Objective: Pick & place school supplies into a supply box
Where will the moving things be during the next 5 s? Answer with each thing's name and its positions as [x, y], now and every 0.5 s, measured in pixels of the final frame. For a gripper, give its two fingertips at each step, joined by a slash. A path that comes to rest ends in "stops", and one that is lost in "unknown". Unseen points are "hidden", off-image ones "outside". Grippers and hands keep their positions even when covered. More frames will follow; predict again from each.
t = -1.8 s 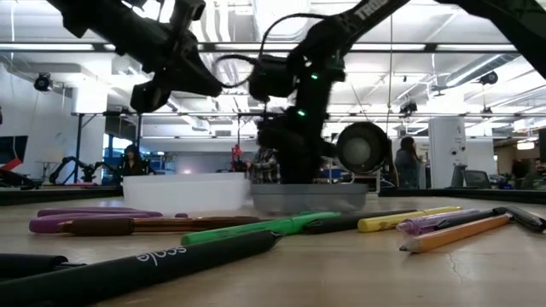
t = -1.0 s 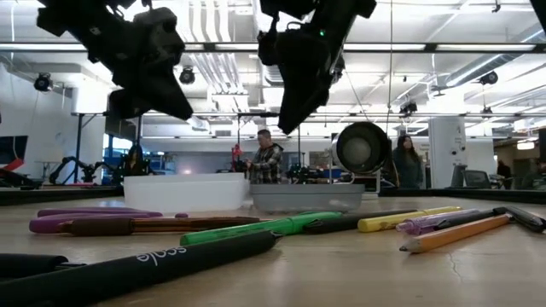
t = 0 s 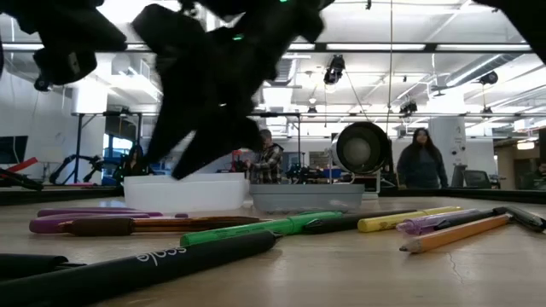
purple scissors: [128, 219] [128, 219] [131, 219] [134, 219] [154, 218] [183, 195] [245, 113] [270, 125] [241, 139] [215, 164] hidden
robot's left gripper: [123, 38]/[122, 36] [105, 57]/[105, 55] [101, 61]/[100, 59] [101, 61]/[100, 59] [99, 69]/[98, 67] [99, 67]/[98, 66] [99, 67]/[99, 65] [101, 66]/[100, 64] stops
robot's right gripper: [146, 154]/[170, 169] [122, 169]/[154, 179] [125, 204]/[161, 211] [132, 229]/[160, 229] [149, 246]/[159, 245] [152, 211]/[153, 211] [231, 122]/[231, 122] [283, 127]/[283, 127] [251, 138]/[251, 138] [219, 163]/[220, 163] [215, 177]/[215, 177]

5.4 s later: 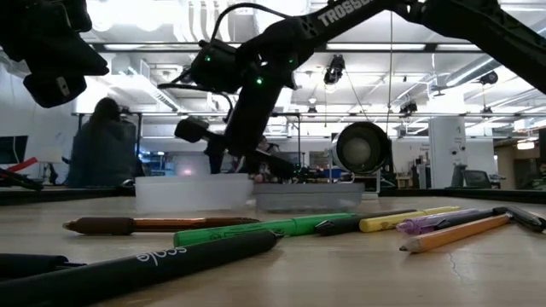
brown pen: [163, 225] [163, 225] [163, 225] [163, 225] [163, 225] [167, 193] [171, 160] [197, 153] hidden hidden hidden
white plastic box: [194, 193] [192, 193] [192, 193] [192, 193] [192, 193] [192, 193] [192, 193] [192, 193] [201, 193] [218, 193] [222, 193]
gray plastic box: [307, 198] [307, 198] [307, 198] [307, 198] [307, 198] [307, 198] [307, 198] [307, 198] [313, 192] [325, 195] [328, 196]
robot's left gripper: [102, 62]/[102, 60] [105, 63]/[104, 61] [105, 67]/[105, 65] [104, 74]/[103, 72] stops
robot's right gripper: [211, 186]/[220, 190] [160, 116]/[177, 124] [195, 148]/[200, 153] [168, 191]/[183, 194] [186, 236]/[198, 230] [210, 246]/[212, 244] [158, 173]/[162, 174] [201, 147]/[204, 149] [229, 186]/[232, 187] [233, 172]/[247, 176] [231, 116]/[238, 123]

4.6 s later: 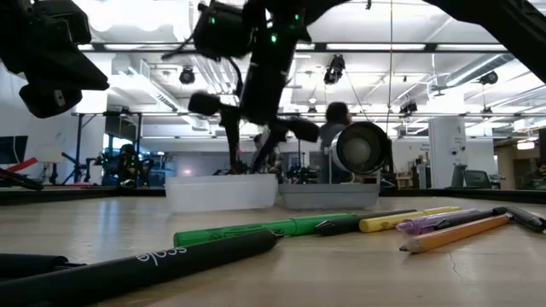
green highlighter: [264, 229] [266, 229] [267, 229] [269, 229] [251, 204] [224, 164] [236, 161] hidden hidden hidden hidden
dark gray pen: [365, 222] [365, 222] [365, 222] [365, 222] [389, 225] [397, 226] stops
yellow highlighter: [409, 218] [409, 218] [409, 218] [409, 218] [419, 221] stops
orange pencil: [456, 234] [456, 234] [456, 234] [456, 234] [462, 235] [471, 236] stops
robot's left gripper: [103, 78]/[102, 76] [103, 78]/[102, 76] [103, 78]/[102, 76] [102, 78]/[101, 76] [101, 78]/[101, 76] [101, 78]/[101, 77] [101, 81]/[101, 79] [101, 81]/[101, 79] [101, 81]/[101, 79] [99, 76]/[98, 74] [82, 66]/[81, 64]
robot's right gripper: [232, 164]/[248, 168] [274, 122]/[271, 126] [282, 173]/[274, 174] [288, 231]/[279, 225] [274, 231]/[273, 230] [194, 126]/[195, 127] [235, 175]/[238, 176] [241, 176]/[249, 178] [208, 129]/[224, 137] [278, 105]/[279, 115] [433, 123]/[407, 125]

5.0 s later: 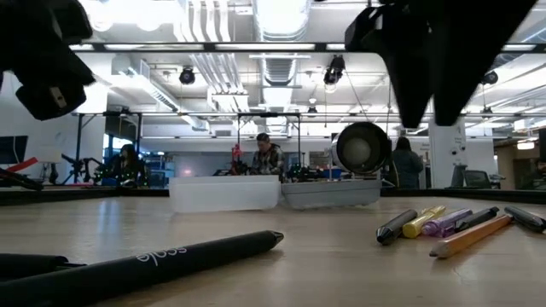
black pen with clip: [32, 265] [32, 265] [33, 265] [34, 264] [40, 255] [95, 183] [211, 95] [210, 133] [207, 153] hidden hidden
robot's left gripper: [86, 72]/[85, 70] outside outside outside outside [108, 165]/[108, 165] [216, 88]/[216, 87] [210, 131]/[211, 129] [208, 147]/[209, 145] [207, 150]/[216, 139] [163, 119]/[173, 106]
robot's right gripper: [435, 123]/[409, 125] [516, 93]/[469, 98] outside outside outside [517, 11]/[517, 18] [469, 45]/[482, 53] [444, 67]/[455, 72] [441, 70]/[452, 74] stops

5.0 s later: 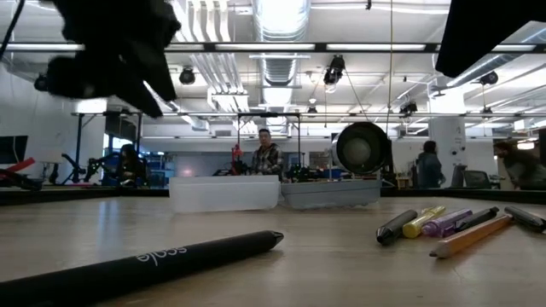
black pen with Scale logo: [136, 269] [136, 269] [136, 269] [141, 251] [146, 228] [151, 204] [231, 94] [215, 138] hidden hidden hidden
robot's left gripper: [162, 114]/[171, 101] [184, 111]/[198, 97] [173, 152]/[214, 116] [111, 252]/[150, 238] [79, 295]/[86, 305] [126, 253]/[127, 254] [248, 90]/[248, 90] [217, 143]/[217, 142] [215, 179]/[217, 178] [208, 183]/[222, 173] [227, 92]/[238, 74]
robot's right gripper: [443, 72]/[449, 75] [487, 64]/[487, 68] outside outside outside [531, 35]/[531, 42] [513, 34]/[519, 42] [481, 46]/[488, 52] [439, 56]/[447, 62] stops

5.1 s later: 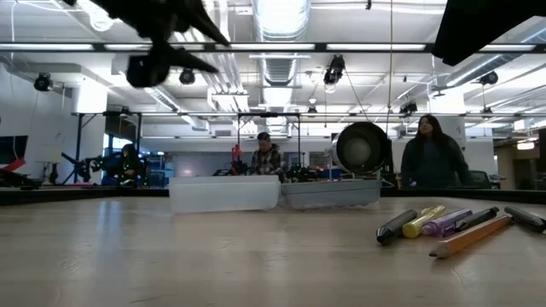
black pen: [527, 218] [527, 218] [527, 218] [527, 218] [527, 218] [527, 218] [527, 218] [527, 218] [538, 218] [500, 181] [324, 178]
robot's left gripper: [221, 68]/[230, 47] [190, 18]/outside outside outside [268, 56]/[278, 8] [288, 86]/[305, 53] [289, 86]/[305, 53] [258, 123]/[266, 104] [256, 115]/[261, 98] [220, 115]/[226, 103] [149, 105]/[157, 90]
robot's right gripper: [437, 58]/[444, 63] [421, 75]/[428, 78] [424, 62]/[431, 66] [425, 62]/[432, 66] [537, 68]/[538, 70] outside [540, 184]/outside [503, 201]/[542, 205] [529, 225]/outside [488, 198]/[491, 199] [327, 107]/[327, 107]

